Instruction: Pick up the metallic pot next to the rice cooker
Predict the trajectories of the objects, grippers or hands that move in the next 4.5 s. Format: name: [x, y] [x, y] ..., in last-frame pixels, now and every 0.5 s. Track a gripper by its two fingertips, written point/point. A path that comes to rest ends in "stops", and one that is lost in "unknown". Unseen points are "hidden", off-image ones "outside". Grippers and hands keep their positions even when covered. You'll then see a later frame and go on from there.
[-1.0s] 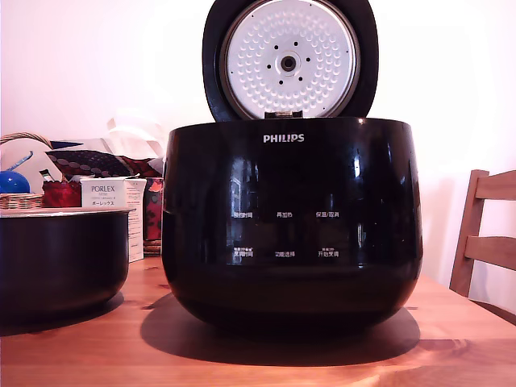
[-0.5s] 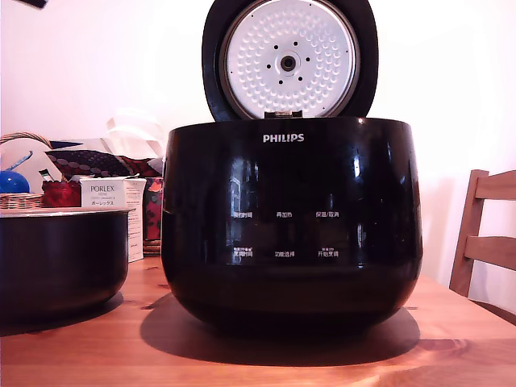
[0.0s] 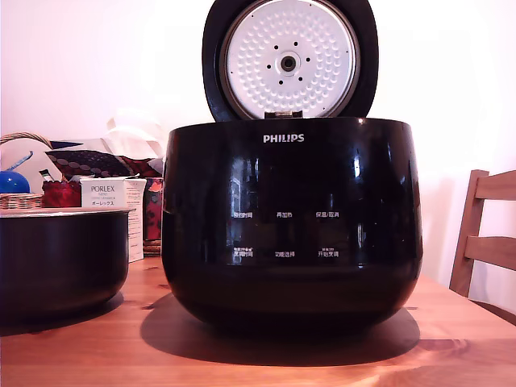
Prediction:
dark metallic pot: [52, 265] [52, 265] [52, 265] [52, 265] [52, 265] [52, 265] [45, 255] [39, 218] [54, 123] [74, 51]
black robot gripper: outside outside outside [3, 186]/[0, 189] [8, 210]/[2, 216] [13, 235]/[4, 243] [7, 226]/[2, 234] [0, 187]/[0, 194] [4, 93]/[2, 98] [19, 19]/[10, 23]

